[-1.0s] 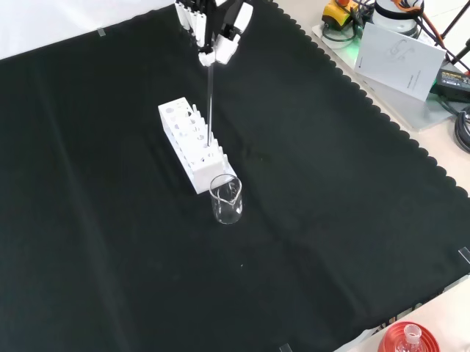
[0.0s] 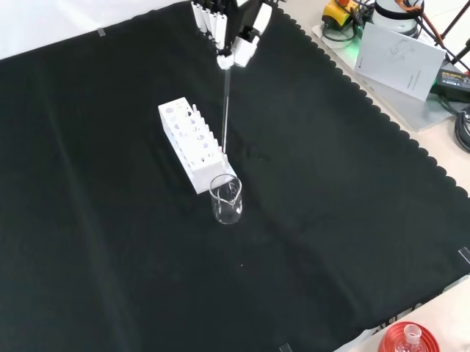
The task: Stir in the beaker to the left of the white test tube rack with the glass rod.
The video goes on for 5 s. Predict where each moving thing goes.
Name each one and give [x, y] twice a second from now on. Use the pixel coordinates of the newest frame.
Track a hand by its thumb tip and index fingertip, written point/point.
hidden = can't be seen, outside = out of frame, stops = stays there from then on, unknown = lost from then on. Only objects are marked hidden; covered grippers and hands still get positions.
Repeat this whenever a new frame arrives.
glass rod: [226, 100] [239, 116] [245, 135] [238, 144] [226, 140] [227, 150] [234, 164] [234, 179] [217, 175] [214, 160] [228, 164]
white five-fingered robot hand: [238, 62]/[227, 64] [251, 77]/[240, 80] [255, 98]/[244, 102] [247, 109]/[236, 113] [235, 106]/[223, 110] [235, 118]/[224, 123] [242, 135]/[231, 139] [243, 151]/[232, 155] [222, 145]/[212, 149] [218, 128]/[208, 131] [237, 133]/[226, 138]

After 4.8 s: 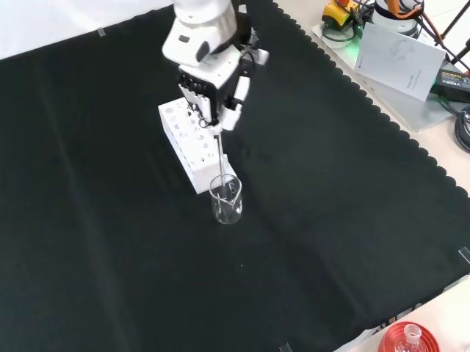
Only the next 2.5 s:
glass rod: [221, 159] [239, 172] [236, 180] [226, 169] [222, 162] [222, 164]
white five-fingered robot hand: [227, 126]/[216, 131] [253, 144]/[242, 148] [250, 153]/[239, 158] [235, 140]/[224, 144] [230, 131]/[219, 136] [229, 133]/[218, 137]

